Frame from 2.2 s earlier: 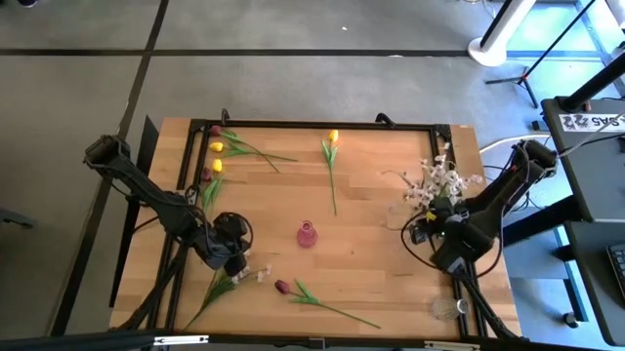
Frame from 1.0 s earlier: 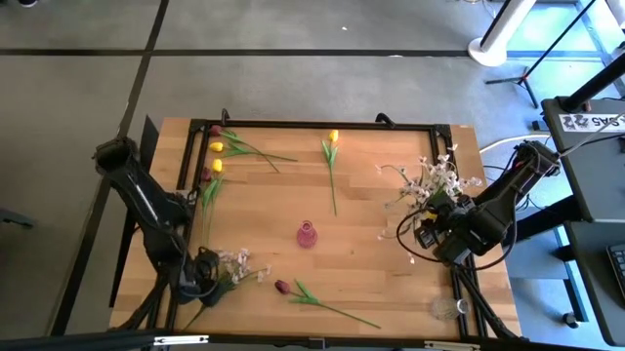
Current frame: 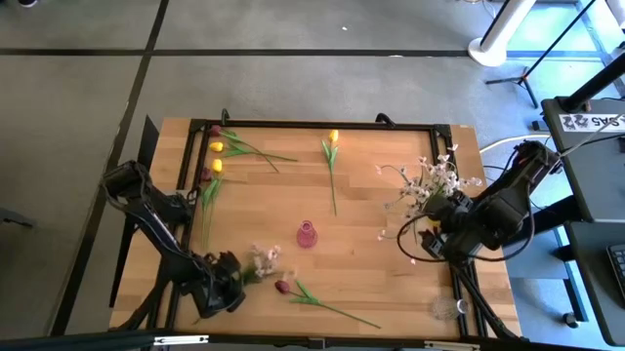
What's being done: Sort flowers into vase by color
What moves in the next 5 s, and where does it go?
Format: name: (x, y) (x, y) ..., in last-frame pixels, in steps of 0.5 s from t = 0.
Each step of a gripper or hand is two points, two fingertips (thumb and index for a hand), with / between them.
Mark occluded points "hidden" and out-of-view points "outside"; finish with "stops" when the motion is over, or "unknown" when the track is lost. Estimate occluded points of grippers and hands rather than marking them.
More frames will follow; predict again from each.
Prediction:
white blossom sprig: (249, 275) (262, 247) (314, 259) (344, 264) (375, 269) (404, 259) (433, 227) (462, 196) (451, 195) (438, 195) (433, 190)
robot's left gripper: (236, 283)/(237, 283) (246, 257)/(246, 257) (303, 247)/(303, 247) (339, 235)/(339, 235) (331, 229)/(331, 239) (281, 256)/(280, 266) (292, 242)/(292, 251) (296, 235)/(297, 243) stops
robot's right gripper: (418, 233)/(431, 214) (394, 264)/(393, 236) (350, 250)/(351, 220) (339, 245)/(341, 215) (338, 231)/(338, 230) (413, 258)/(413, 257) (438, 192)/(438, 192) (451, 179)/(451, 178) (439, 202)/(439, 202) (433, 195)/(433, 195) (429, 189)/(429, 189)

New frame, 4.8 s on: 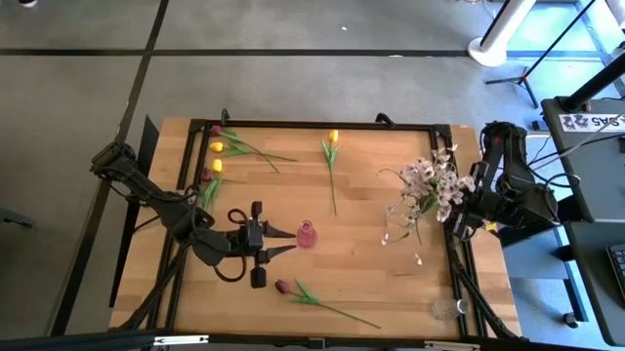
white blossom sprig: (435, 189) (432, 190) (428, 197) (423, 207) (418, 209) (412, 212) stops
white blossom sprig: (429, 197) (425, 200) (418, 204) (410, 206) (407, 209) (405, 213) stops
dark red tulip: (314, 300) (314, 300) (314, 300) (314, 300) (314, 300) (314, 300) (314, 300) (315, 298) (318, 290) stops
robot's left gripper: (295, 237)/(295, 246) (295, 238)/(295, 247) (294, 242)/(295, 250) (295, 241)/(295, 250) (294, 244)/(294, 253) (301, 266)/(301, 273) (309, 297)/(308, 304) (313, 292)/(313, 299) (321, 282)/(320, 289) (299, 264)/(298, 272) (277, 253)/(276, 260)
robot's right gripper: (432, 188)/(432, 188) (426, 191)/(426, 191) (419, 203)/(419, 202) (411, 224)/(413, 213) (417, 229)/(418, 208) (423, 229)/(425, 205) (423, 242)/(426, 216) (398, 276)/(399, 251) (345, 303)/(346, 280) (329, 299)/(330, 278) (324, 306)/(328, 288)

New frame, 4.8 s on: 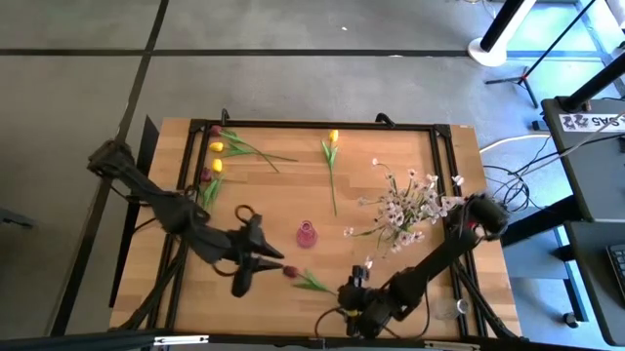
dark red tulip: (322, 289) (322, 289) (321, 290) (282, 259) (259, 205) (263, 196) (281, 210) (293, 220) (287, 215) stops
robot's left gripper: (283, 258)/(282, 266) (278, 248)/(278, 255) (267, 262)/(266, 270) (242, 244)/(238, 252) (227, 245)/(222, 253) (218, 233)/(214, 240) (221, 221)/(219, 229) (221, 204)/(223, 209) (214, 186)/(220, 188) (213, 175)/(219, 177) (200, 195)/(206, 197)
robot's right gripper: (335, 309)/(338, 290) (308, 295)/(311, 279) (314, 286)/(315, 280) (269, 263)/(269, 263) (252, 191)/(252, 191) (260, 187)/(260, 187) (274, 197)/(275, 195) (291, 219)/(300, 203) (325, 207)/(337, 182) (377, 221)/(384, 196) (397, 213)/(406, 188)

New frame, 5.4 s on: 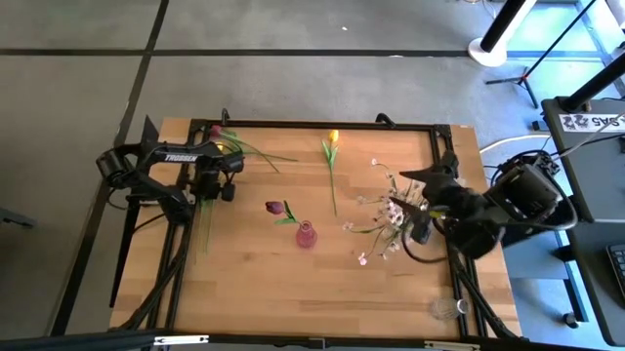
dark red tulip: (202, 204) (222, 210) (242, 217) (262, 223) (286, 217) (306, 215) (311, 228) stops
yellow tulip: (213, 193) (217, 189) (222, 185) (227, 180) stops
robot's left gripper: (200, 198)/(205, 199) (218, 183)/(218, 183) (252, 163)/(252, 163) (265, 228)/(265, 228) (300, 210)/(300, 210) (304, 211)/(304, 211) (299, 219)/(300, 228) (258, 163)/(262, 169) (231, 132)/(237, 132) (220, 135)/(225, 131) (227, 137)/(230, 132)
robot's right gripper: (390, 195)/(400, 172) (387, 188)/(397, 165) (387, 189)/(397, 166) (387, 197)/(396, 173) (385, 200)/(393, 177) (385, 200)/(393, 177) (385, 203)/(393, 180) (386, 210)/(392, 186) (381, 212)/(387, 188) (375, 196)/(384, 174) (358, 181)/(368, 163)

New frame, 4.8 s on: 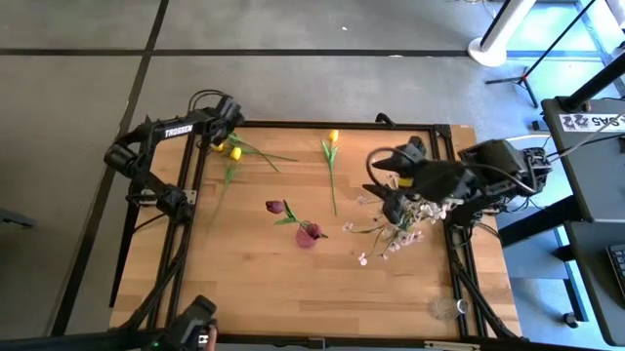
dark red tulip: (238, 144) (238, 144) (246, 133) (250, 136) (242, 179) (246, 212) (288, 200) (298, 191) (298, 196) (299, 201) (294, 209)
yellow tulip: (227, 180) (227, 180) (225, 182) (221, 185) (218, 188) stops
yellow tulip: (243, 151) (243, 151) (243, 153) (242, 159) (240, 165) stops
hand on the left: (213, 328)/(200, 325) (228, 323)/(215, 319) (230, 329)/(219, 323) outside outside outside outside outside outside outside outside
robot's left gripper: (221, 136)/(226, 132) (233, 142)/(236, 137) (245, 138)/(245, 138) (261, 109)/(261, 109) (253, 171)/(253, 171) (267, 233)/(267, 233) (301, 202)/(301, 202) (308, 197)/(308, 197) (316, 201)/(316, 202) (305, 203)/(307, 210) (293, 208)/(294, 217)
robot's right gripper: (364, 186)/(374, 166) (353, 186)/(363, 168) (352, 192)/(361, 172) (358, 195)/(364, 174) (365, 210)/(369, 187) stops

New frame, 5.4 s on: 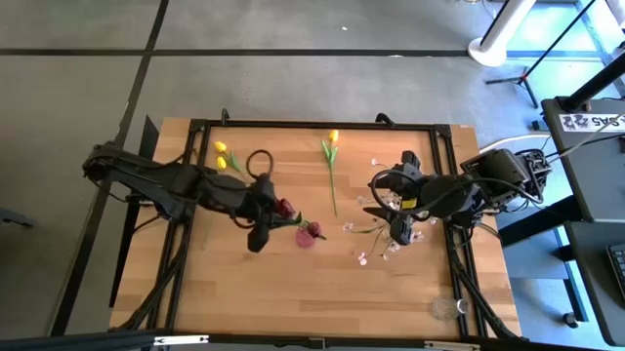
dark red tulip: (290, 214) (289, 219) (293, 224) (313, 238) stops
yellow tulip: (216, 191) (216, 191) (216, 191) (216, 191) (216, 191) (218, 189) (243, 170) (246, 142) (275, 146) (288, 149) (321, 145)
robot's left gripper: (294, 213)/(294, 222) (285, 210)/(285, 223) (274, 195)/(273, 209) (224, 160)/(235, 166) (216, 170)/(227, 172) (220, 170)/(224, 171) (246, 157)/(247, 157) (216, 111)/(216, 112) (283, 143)/(283, 144) (289, 144)/(289, 146) (254, 140)/(253, 155)
robot's right gripper: (364, 208)/(370, 185) (362, 203)/(369, 181) (361, 198)/(368, 177) (362, 194)/(370, 173) (362, 194)/(370, 173) (369, 204)/(375, 183) (368, 198)/(373, 176) (313, 180)/(320, 157) (289, 162)/(295, 141) (278, 158)/(280, 148) (294, 146)/(294, 145)

